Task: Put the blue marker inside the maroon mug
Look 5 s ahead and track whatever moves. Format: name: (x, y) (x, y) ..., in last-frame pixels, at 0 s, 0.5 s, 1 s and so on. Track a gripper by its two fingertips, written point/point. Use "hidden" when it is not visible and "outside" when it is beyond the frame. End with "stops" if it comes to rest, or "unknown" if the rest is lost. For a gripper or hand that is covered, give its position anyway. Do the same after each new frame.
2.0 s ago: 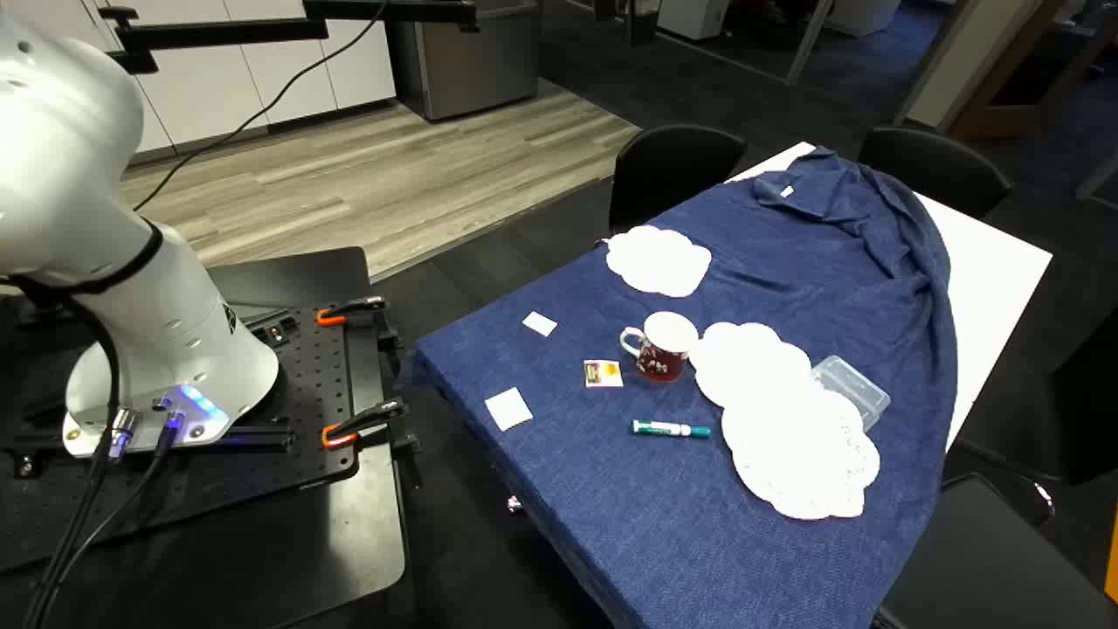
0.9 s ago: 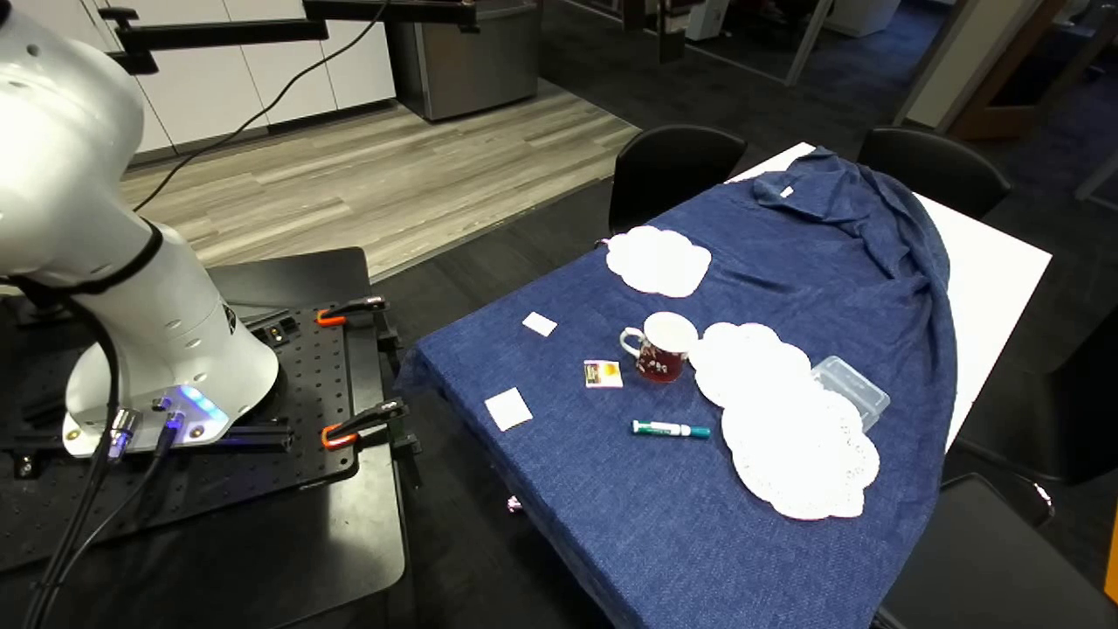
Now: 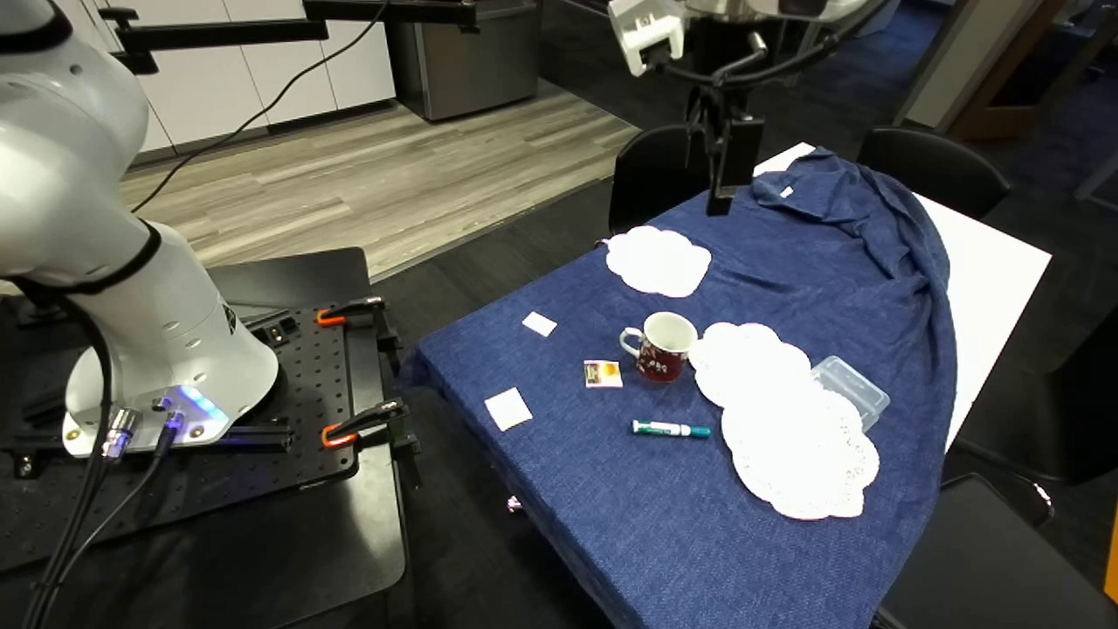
gripper: (721, 209)/(698, 167) (710, 296)/(695, 249) (687, 354)/(677, 305) (676, 365)/(667, 315) (683, 372)/(673, 325) (686, 407)/(676, 360) (681, 433)/(671, 385) (678, 448)/(667, 402) (675, 453)/(665, 411) (670, 451)/(662, 421) (669, 450)/(661, 420)

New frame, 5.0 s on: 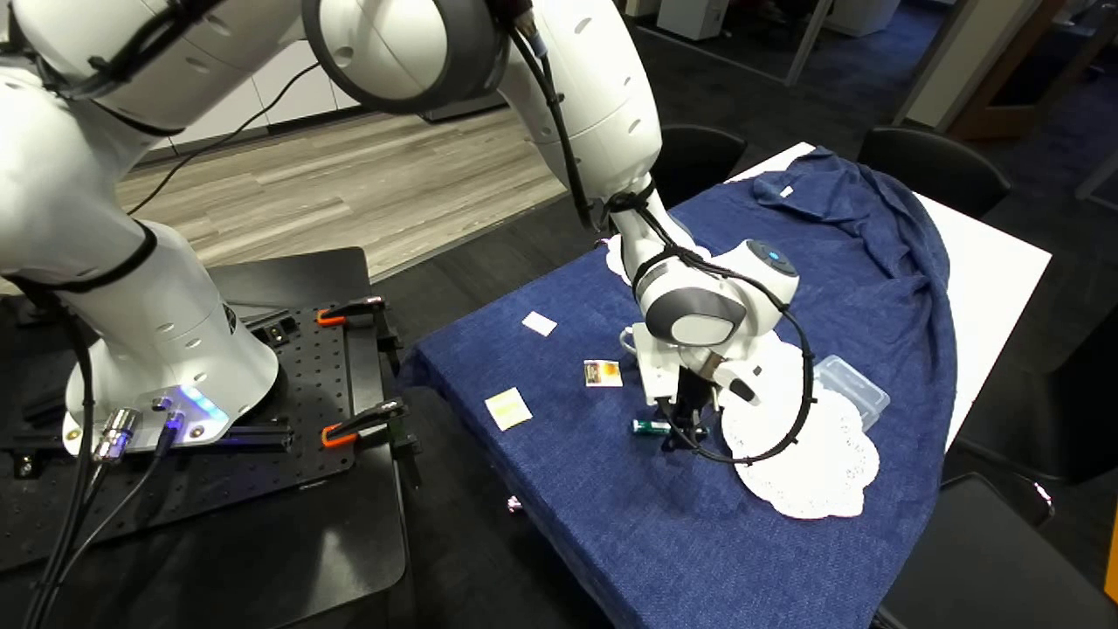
blue-green marker: (671, 430) (673, 437) (681, 433) (709, 394) (723, 355) (730, 318) (720, 316) (707, 297) (697, 281) (688, 269) (667, 262)
gripper: (669, 450)/(661, 420) (663, 443)/(661, 434) (671, 439)/(668, 430) (700, 406)/(696, 396) (721, 353)/(716, 344) (721, 326)/(715, 316) (711, 325)/(706, 315) (700, 310)/(692, 300) (688, 297)/(680, 287) (679, 289)/(671, 279) (659, 281)/(652, 272)

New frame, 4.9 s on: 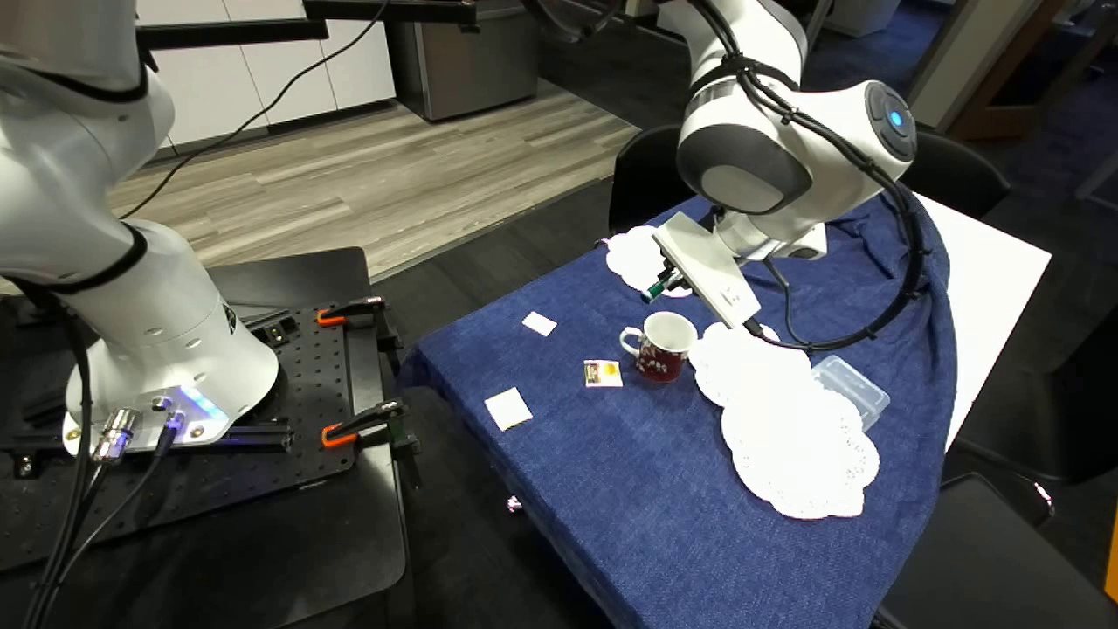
blue-green marker: (680, 269) (634, 243) (651, 237) (672, 233) (689, 239) (690, 254) (685, 271) (680, 288) (672, 298) (671, 301) hidden
gripper: (672, 288)/(664, 278) (628, 261)/(622, 251) (638, 248)/(630, 241) (670, 253)/(661, 247) (681, 257)/(672, 251) (701, 266)/(691, 262) (698, 285)/(687, 282) (683, 305)/(672, 302) (671, 315)/(661, 311) (670, 315)/(661, 311) (681, 319)/(670, 315)

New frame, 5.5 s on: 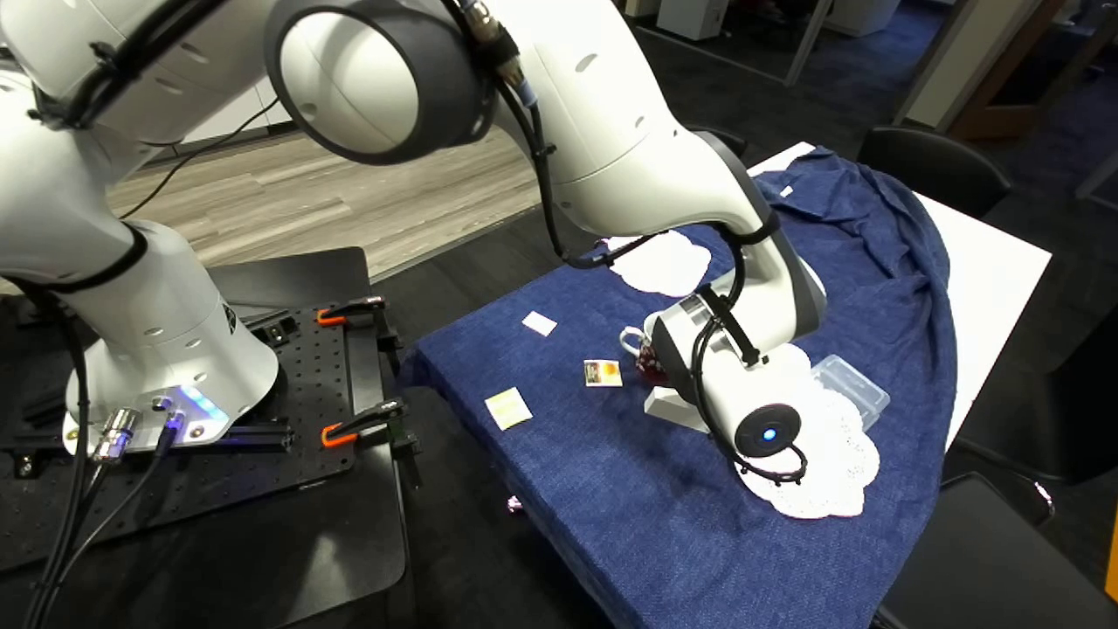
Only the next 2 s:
gripper: (694, 334)/(665, 325) (707, 337)/(660, 322) (713, 312)/(663, 300) (711, 267)/(655, 258) (714, 225)/(652, 219)

